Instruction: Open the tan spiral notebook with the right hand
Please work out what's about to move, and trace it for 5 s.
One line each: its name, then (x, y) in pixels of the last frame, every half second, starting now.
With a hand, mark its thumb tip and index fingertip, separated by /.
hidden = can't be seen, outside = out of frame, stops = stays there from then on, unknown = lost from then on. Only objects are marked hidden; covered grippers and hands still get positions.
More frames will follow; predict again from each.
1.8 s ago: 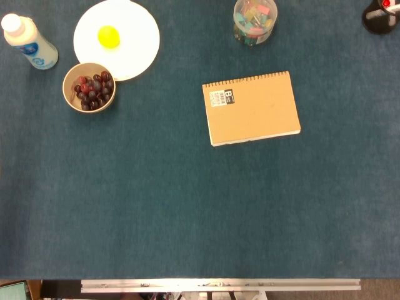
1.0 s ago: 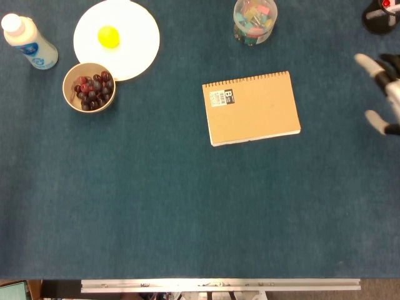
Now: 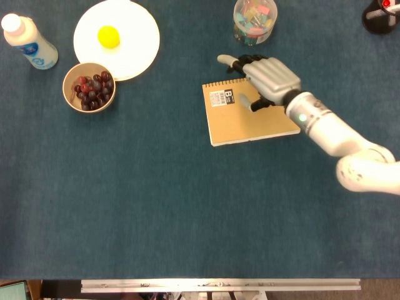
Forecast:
tan spiral notebook: (251, 108) (251, 108) (251, 112) (255, 127) (265, 143) (268, 145) (272, 145) (283, 144) (292, 142) stops
five-fingered robot hand: (241, 96)/(218, 58) (231, 96)/(213, 61) (225, 103)/(209, 70) (225, 128)/(204, 99) (243, 161)/(215, 133) (235, 170)/(205, 141) (236, 178)/(206, 149) (269, 170)/(240, 141) (306, 160)/(279, 132) (328, 159)/(306, 135) (327, 157)/(307, 134)

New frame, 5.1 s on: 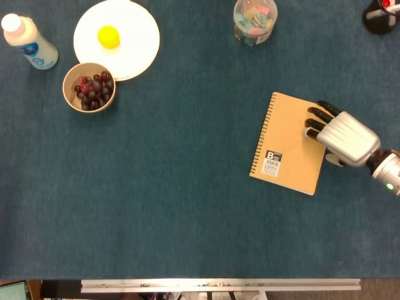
tan spiral notebook: (292, 142) (292, 142) (288, 140) (282, 137) (273, 134) (266, 130) (284, 131) (305, 135) (303, 135) (295, 134) (290, 135)
five-fingered robot hand: (326, 156)/(307, 134) (327, 154)/(308, 133) (321, 149)/(303, 131) (314, 144)/(299, 129) (304, 138)/(293, 126) (296, 128)/(286, 120) (313, 125)/(304, 117) (317, 120)/(308, 114) (278, 116)/(270, 111) (245, 120)/(237, 117) (250, 123)/(217, 92)

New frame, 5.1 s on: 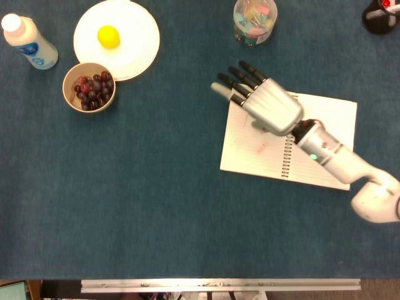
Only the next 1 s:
five-fingered robot hand: (252, 123)/(212, 86) (341, 99)/(330, 77) outside

